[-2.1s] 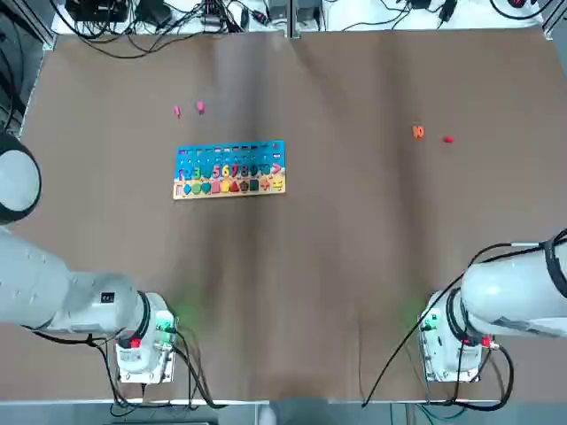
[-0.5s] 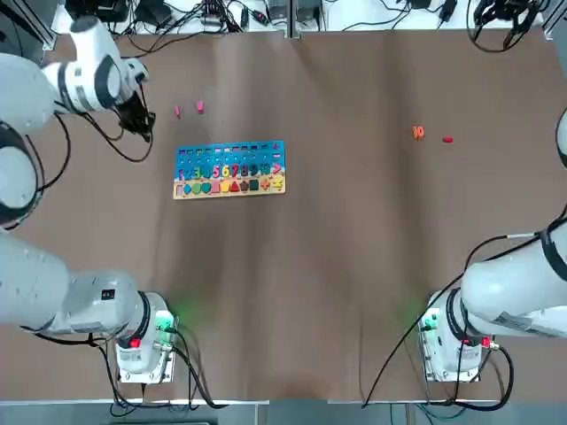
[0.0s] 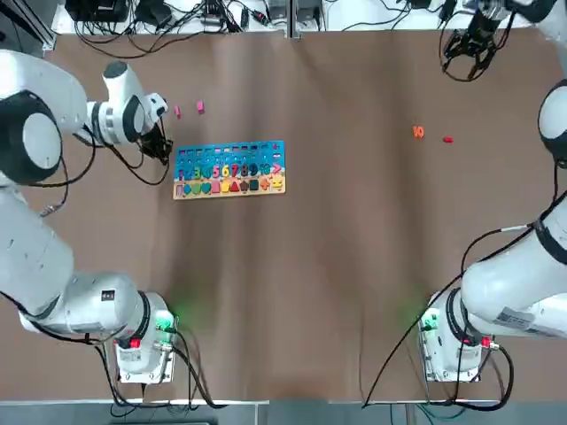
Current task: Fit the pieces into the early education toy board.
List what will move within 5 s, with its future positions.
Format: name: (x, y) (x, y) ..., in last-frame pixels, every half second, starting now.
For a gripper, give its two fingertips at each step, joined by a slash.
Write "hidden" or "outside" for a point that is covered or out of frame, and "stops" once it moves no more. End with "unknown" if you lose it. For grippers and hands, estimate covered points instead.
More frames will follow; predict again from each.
blue and wood number puzzle board: (229, 170) (229, 170) (229, 173) (229, 173) (229, 173) (232, 172) (248, 171) (278, 169) (313, 166) (330, 166) (331, 166)
left gripper: (164, 165)/(168, 161) (174, 172)/(178, 168) (175, 172)/(179, 168) (174, 172)/(178, 168) (170, 174)/(174, 171) (174, 176)/(178, 173) (190, 176)/(195, 172) (221, 174)/(225, 170) (255, 171)/(259, 168) (271, 172)/(276, 169) (260, 158)/(267, 155)
right gripper: (444, 71)/(470, 79) (413, 101)/(436, 108) (411, 112)/(434, 116) (411, 121)/(433, 122) (411, 128)/(428, 127) stops

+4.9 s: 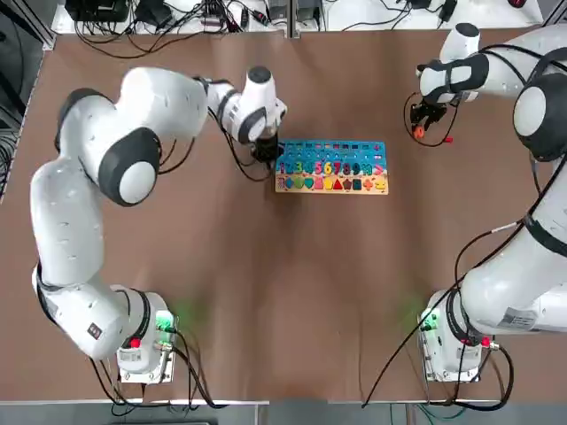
pink rectangle piece: hidden (200, 107) (200, 107) (200, 107) (200, 107) (200, 107) (200, 107) (204, 102) (228, 111) (249, 140) (270, 170)
orange number 10 piece: (419, 132) (419, 132) (419, 132) (419, 132) (416, 126) (394, 130) (385, 146) (376, 153) (369, 160) (368, 166) (367, 171)
left gripper: (268, 169)/(273, 166) (225, 112)/(243, 109) (192, 83)/(216, 80) (191, 102)/(214, 97) (190, 107)/(209, 103) (194, 112)/(209, 109) (198, 111)/(205, 108) (200, 105)/(208, 103) (224, 114)/(232, 112) (245, 144)/(253, 142) (267, 174)/(275, 172)
right gripper: (414, 130)/(425, 130) (414, 131)/(425, 131) (414, 131)/(425, 131) (414, 131)/(425, 131) (411, 125)/(423, 124) (389, 130)/(400, 128) (380, 146)/(392, 144) (370, 152)/(382, 151) (363, 159)/(375, 158) (362, 164)/(374, 163) (361, 169)/(373, 168)

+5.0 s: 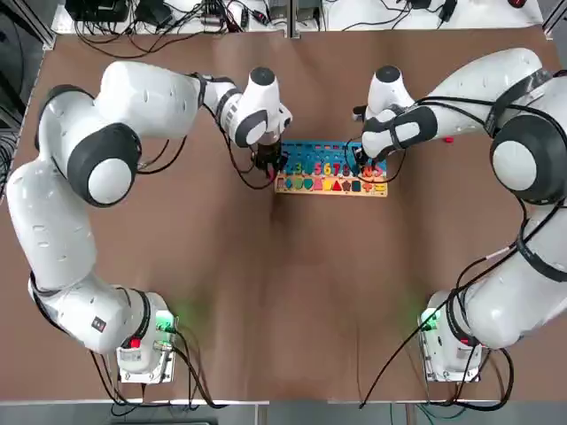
pink rectangle piece: (270, 170) (273, 174) (276, 178) stops
left gripper: (267, 174)/(275, 172) (269, 177)/(278, 176) (272, 181)/(281, 180) stops
right gripper: (361, 169)/(373, 168) (360, 169)/(374, 168) (359, 169)/(375, 168) (367, 157)/(385, 155) (397, 132)/(413, 132) (427, 123)/(441, 126) (442, 132)/(455, 134) (442, 136)/(455, 138) (442, 139)/(454, 140) stops

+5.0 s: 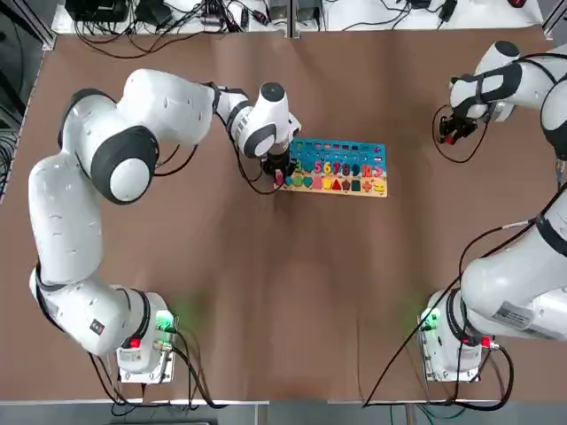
pink number 1 piece: hidden hidden hidden (177, 112) (177, 112) (177, 112) (177, 112) (177, 112) (177, 111) (179, 106) (210, 107)
red minus sign piece: (448, 140) (448, 140) (448, 140) (448, 140) (448, 140) (448, 140) (447, 140) (429, 134) (403, 138) (389, 139) (381, 147)
left gripper: (274, 180)/(284, 179) (270, 169)/(282, 168) (247, 139)/(261, 137) (192, 93)/(209, 89) (171, 104)/(187, 98) (173, 115)/(187, 109) (173, 117)/(184, 112) (173, 118)/(183, 113) (175, 114)/(181, 111) (177, 110)/(183, 106) (207, 110)/(213, 107)
right gripper: (442, 142)/(453, 142) (443, 141)/(453, 141) (444, 140)/(454, 140) (444, 140)/(454, 140) (444, 140)/(454, 140) (444, 140)/(453, 140) (442, 140)/(452, 140) (424, 133)/(434, 134) (399, 138)/(408, 139) (385, 138)/(394, 139) (377, 146)/(387, 147)

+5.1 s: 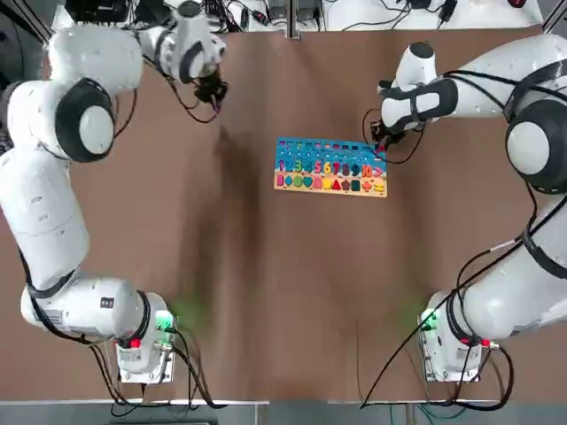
pink number 1 piece: (217, 107) (254, 128) (271, 148) (279, 158) (283, 158) (283, 164) stops
left gripper: (214, 110)/(221, 107) (251, 131)/(258, 129) (268, 151)/(275, 149) (276, 161)/(283, 159) (279, 162)/(286, 160) stops
right gripper: (376, 148)/(385, 149) (373, 154)/(383, 155) (372, 155)/(382, 156) (373, 158)/(383, 158) (373, 158)/(383, 158) (374, 158)/(384, 158) (373, 157)/(386, 158) (377, 144)/(394, 146) (406, 89)/(431, 90) (481, 19)/(505, 7) outside

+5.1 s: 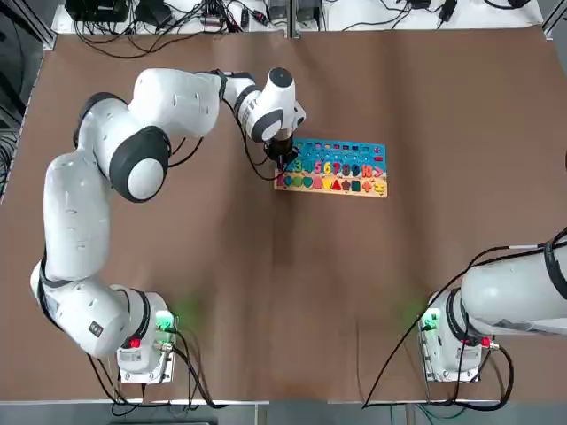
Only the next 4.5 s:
left gripper: (279, 166)/(286, 165) (279, 166)/(286, 165) (279, 166)/(286, 165) (279, 166)/(286, 165) (278, 166)/(288, 165) (277, 158)/(291, 156) (276, 153)/(290, 151) outside outside outside

